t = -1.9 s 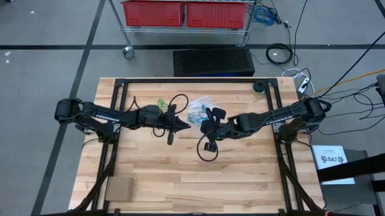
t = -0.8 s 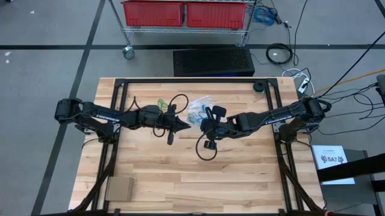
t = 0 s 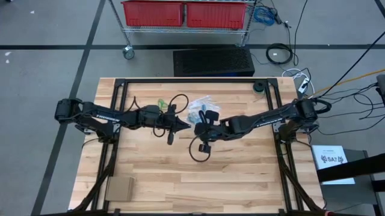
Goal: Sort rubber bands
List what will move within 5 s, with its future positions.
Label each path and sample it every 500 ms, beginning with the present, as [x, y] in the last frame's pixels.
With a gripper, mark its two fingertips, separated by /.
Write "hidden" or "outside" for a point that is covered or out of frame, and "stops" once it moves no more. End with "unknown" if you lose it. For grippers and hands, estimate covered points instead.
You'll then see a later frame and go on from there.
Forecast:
clear plastic zip bag: [202, 127] [203, 128] [202, 129] [200, 129] [200, 131] [199, 131] [201, 134] [201, 135] [202, 134] [193, 134] [176, 141]
robot's left gripper: [190, 126]/[190, 126] [190, 128]/[190, 128] [190, 129]/[190, 129] [190, 129]/[190, 129] [191, 130]/[191, 130] [191, 130]/[191, 130] [192, 131]/[192, 131] [192, 134]/[192, 134] [190, 133]/[190, 133] [183, 132]/[183, 132] [163, 138]/[163, 138]
robot's right gripper: [197, 131]/[197, 131] [197, 132]/[197, 132] [194, 131]/[194, 131] [189, 130]/[191, 124] [190, 130]/[190, 130] [187, 129]/[187, 127] [185, 135]/[187, 128] [185, 142]/[187, 132] [196, 138]/[198, 128] [200, 127]/[203, 117] [185, 125]/[187, 116]

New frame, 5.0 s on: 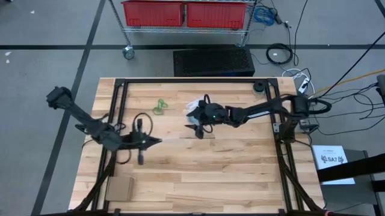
clear plastic zip bag: [176, 141] [165, 151] [164, 154] [164, 149] [165, 139] [167, 134] [169, 130] stops
green rubber band: [158, 110] [158, 110] [158, 110] [161, 110] hidden hidden hidden hidden hidden [168, 122] [168, 123]
robot's left gripper: [163, 138]/[163, 138] [151, 148]/[151, 148] [149, 151]/[149, 151] [149, 148]/[149, 148] [150, 139]/[150, 139] [154, 132]/[154, 132] [156, 126]/[156, 126] stops
robot's right gripper: [185, 125]/[187, 116] [165, 120]/[168, 111] [160, 114]/[162, 110] [166, 115]/[166, 115] [179, 110]/[179, 110] [181, 116]/[181, 116] [178, 117]/[178, 117] [174, 122]/[174, 122] [173, 116]/[173, 116] [173, 119]/[173, 119] [173, 123]/[173, 123]

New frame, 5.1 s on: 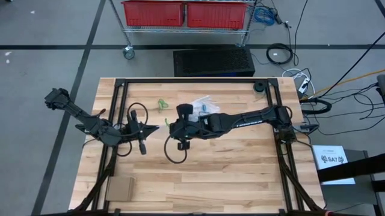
clear plastic zip bag: [171, 128] [172, 127] [173, 127] [173, 126] [173, 126] [173, 126] [173, 126] [173, 127] [173, 127] [173, 125] [168, 115]
green rubber band: [168, 123] [168, 126] [167, 126] [170, 123] [171, 125] [170, 125] hidden hidden hidden hidden [168, 114]
robot's left gripper: [158, 127]/[158, 127] [158, 125]/[158, 125] [160, 126]/[160, 126] [160, 126]/[160, 126] [160, 126]/[160, 126] [160, 126]/[160, 126] [160, 126]/[160, 126] [160, 126]/[160, 126] [160, 126]/[160, 126] [160, 126]/[160, 126] [156, 117]/[156, 117]
robot's right gripper: [173, 124]/[173, 124] [171, 131]/[170, 129] [169, 127]/[169, 127] [173, 123]/[173, 123] [173, 124]/[173, 124] [173, 126]/[173, 126] [172, 121]/[172, 121] [172, 123]/[172, 123] [169, 127]/[169, 127] [167, 133]/[167, 123] [182, 120]/[183, 110]

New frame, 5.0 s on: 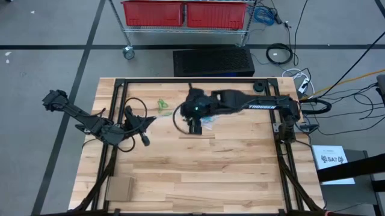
clear plastic zip bag: [168, 115] [156, 107] [149, 102] [149, 102] [149, 103] [151, 104] [152, 106] stops
green rubber band: [168, 114] [159, 110] [153, 106] [153, 106] [153, 106] [153, 107] [154, 108] stops
robot's left gripper: [156, 117]/[156, 117] [144, 110]/[144, 110] [137, 106]/[137, 106] [137, 106]/[137, 106] [138, 106]/[138, 106] [138, 107]/[138, 107] stops
robot's right gripper: [182, 120]/[183, 110] [178, 119]/[179, 113] [160, 113]/[164, 106] [160, 108]/[164, 102] [164, 110]/[164, 110] [181, 134]/[181, 134] [192, 139]/[192, 139] [197, 147]/[197, 140] [204, 145]/[203, 136] [198, 142]/[197, 136] [198, 140]/[197, 138]

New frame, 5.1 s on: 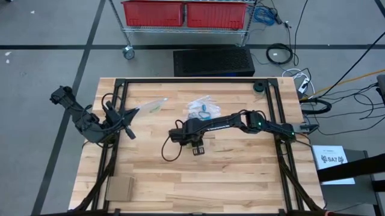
clear plastic zip bag: [153, 107] [153, 107] [153, 108] [153, 109] [157, 115] [160, 117] [164, 118] [167, 119] stops
robot's left gripper: [140, 109]/[140, 109] [140, 109]/[140, 109] [140, 110]/[140, 110] [140, 110]/[140, 110] [143, 114]/[143, 114] [149, 123]/[149, 123] [151, 120]/[151, 120] [154, 119]/[154, 119] [154, 119]/[154, 119] [154, 116]/[154, 116] [154, 116]/[154, 116]
robot's right gripper: [198, 141]/[197, 137] [209, 145]/[208, 136] [202, 141]/[200, 133] [203, 138]/[203, 137] [191, 134]/[191, 134] [168, 123]/[168, 123] [164, 121]/[164, 121] [163, 119]/[163, 119] [165, 125]/[165, 118] [165, 129]/[165, 120] [167, 118]/[167, 117]

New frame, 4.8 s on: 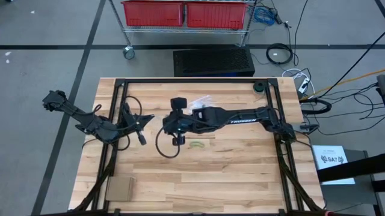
robot's right gripper: [167, 121]/[167, 117] [165, 118]/[165, 118] [167, 118]/[167, 118] [166, 117]/[166, 117] [167, 116]/[167, 116] [170, 116]/[170, 116] [169, 117]/[169, 117] [167, 124]/[167, 121] [168, 129]/[168, 119] [169, 138]/[168, 128] [196, 138]/[196, 129]

